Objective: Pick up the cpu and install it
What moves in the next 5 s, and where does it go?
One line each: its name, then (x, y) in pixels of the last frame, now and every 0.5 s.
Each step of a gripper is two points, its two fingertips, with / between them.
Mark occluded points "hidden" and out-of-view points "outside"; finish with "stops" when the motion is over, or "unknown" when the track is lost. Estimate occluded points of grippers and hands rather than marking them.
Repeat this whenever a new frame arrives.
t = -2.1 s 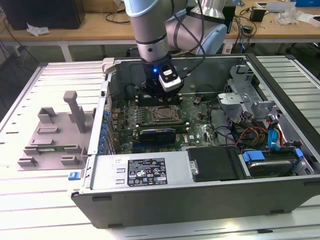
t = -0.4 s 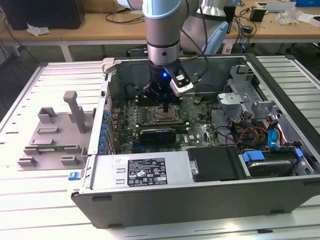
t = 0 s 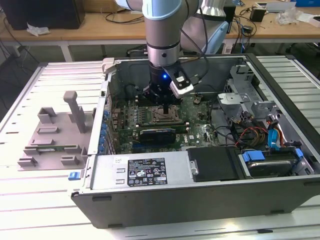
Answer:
gripper: (166, 112)/(166, 112) (166, 110)/(166, 110) (166, 106)/(166, 106) (166, 106)/(166, 106) (166, 106)/(166, 106) (166, 105)/(166, 105) (167, 107)/(167, 107) (167, 112)/(167, 112) (166, 115)/(166, 115) (162, 118)/(162, 118) (159, 120)/(159, 120)

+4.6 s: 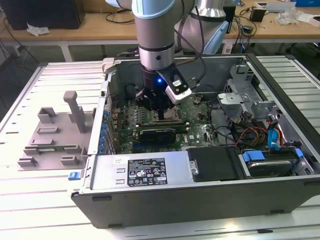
gripper: (161, 118)/(161, 118) (158, 121)/(158, 121) (156, 122)/(156, 122) (156, 123)/(156, 123) (155, 124)/(155, 124) (155, 123)/(155, 123) (155, 117)/(155, 117) (155, 110)/(155, 110) (155, 109)/(155, 109) (160, 111)/(159, 111) (163, 113)/(163, 113)

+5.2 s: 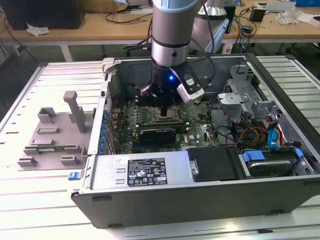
gripper: (164, 114)/(163, 114) (163, 117)/(163, 117) (161, 121)/(161, 121) (160, 121)/(160, 121) (155, 121)/(155, 121) (154, 121)/(153, 121) stops

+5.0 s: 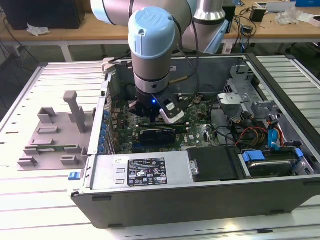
gripper: (152, 120)/(152, 120) (152, 118)/(152, 118) (152, 114)/(152, 114) (152, 107)/(152, 107) (160, 107)/(160, 107) (163, 107)/(163, 107) (164, 109)/(164, 109) (164, 112)/(164, 112) (164, 114)/(164, 114) (162, 116)/(162, 116) (159, 118)/(159, 118)

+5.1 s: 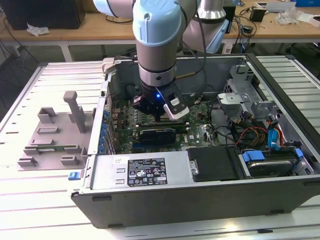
gripper: (158, 119)/(158, 119) (155, 121)/(154, 121) (152, 123)/(152, 123) (151, 122)/(151, 122) (151, 122)/(150, 122) (150, 122)/(150, 122) (150, 122)/(150, 122) (150, 122)/(150, 122) (150, 120)/(150, 120) (150, 115)/(149, 115) (150, 114)/(150, 114)

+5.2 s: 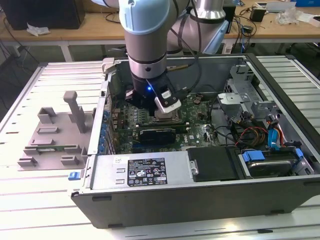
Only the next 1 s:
gripper: (152, 114)/(151, 114) (159, 113)/(159, 113) (164, 111)/(164, 111)

